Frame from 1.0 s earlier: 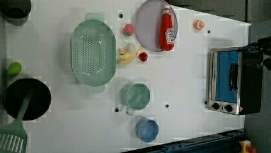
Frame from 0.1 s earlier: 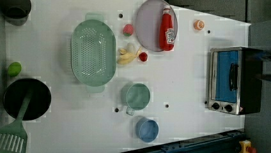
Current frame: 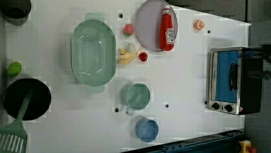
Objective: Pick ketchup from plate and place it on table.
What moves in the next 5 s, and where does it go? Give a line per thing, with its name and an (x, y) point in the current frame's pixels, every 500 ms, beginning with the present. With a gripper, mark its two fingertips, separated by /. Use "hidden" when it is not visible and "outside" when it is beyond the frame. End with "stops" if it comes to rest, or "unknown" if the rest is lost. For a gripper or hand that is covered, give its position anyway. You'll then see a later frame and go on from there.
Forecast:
red ketchup bottle: (167, 30) (167, 30) (167, 30) (167, 30) (167, 28) (167, 26) (168, 25) (187, 24) (227, 23) (251, 39) (220, 68)
black robot gripper: (239, 52)/(248, 74) (191, 55)/(204, 64) (177, 49)/(191, 55) (170, 41)/(183, 45) (162, 34)/(173, 36) (157, 33)/(167, 34) (158, 32)/(167, 33) (176, 31)/(185, 32) (213, 30)/(223, 32) (237, 45)/(246, 47) (208, 72)/(218, 73)

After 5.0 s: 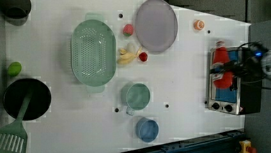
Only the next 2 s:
red ketchup bottle: (222, 68) (200, 74) (188, 76) (183, 76) (181, 76)
black robot gripper: (210, 71)/(220, 72) (190, 78)/(199, 79) (180, 81)/(189, 82) (189, 72)/(201, 77) (194, 68)/(207, 74)

